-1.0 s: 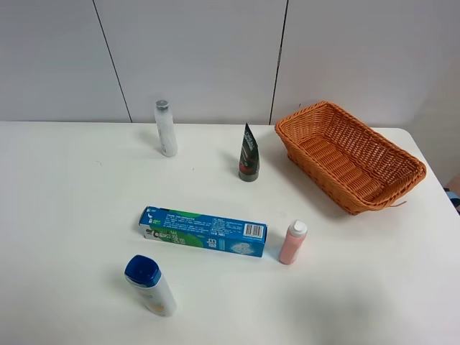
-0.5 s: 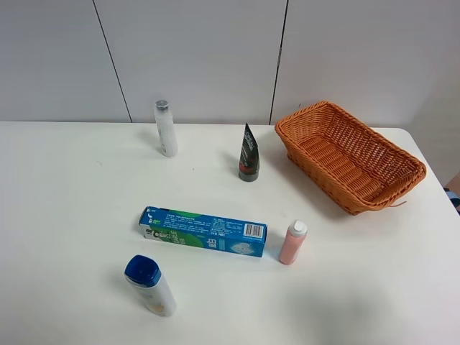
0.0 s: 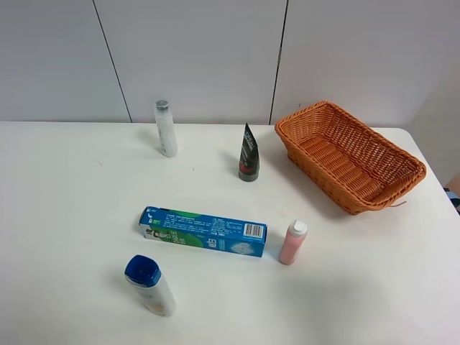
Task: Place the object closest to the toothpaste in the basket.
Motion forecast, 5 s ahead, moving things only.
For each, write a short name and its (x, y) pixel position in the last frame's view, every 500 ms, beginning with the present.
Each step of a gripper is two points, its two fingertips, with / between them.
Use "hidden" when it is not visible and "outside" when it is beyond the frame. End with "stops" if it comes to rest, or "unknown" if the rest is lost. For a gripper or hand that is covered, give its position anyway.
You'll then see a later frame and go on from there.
pink bottle with white cap: (293, 243) (293, 243) (293, 243) (293, 243) (292, 244) (291, 248) (294, 184) (386, 119) (365, 130) (339, 145) (318, 157)
black robot gripper: outside (340, 204)/(396, 206) (279, 220)/(332, 227) (263, 228)/(316, 240) (268, 233)/(313, 247) (283, 241)/(304, 247) (287, 180)/(311, 183) (379, 115)/(404, 114) outside outside outside

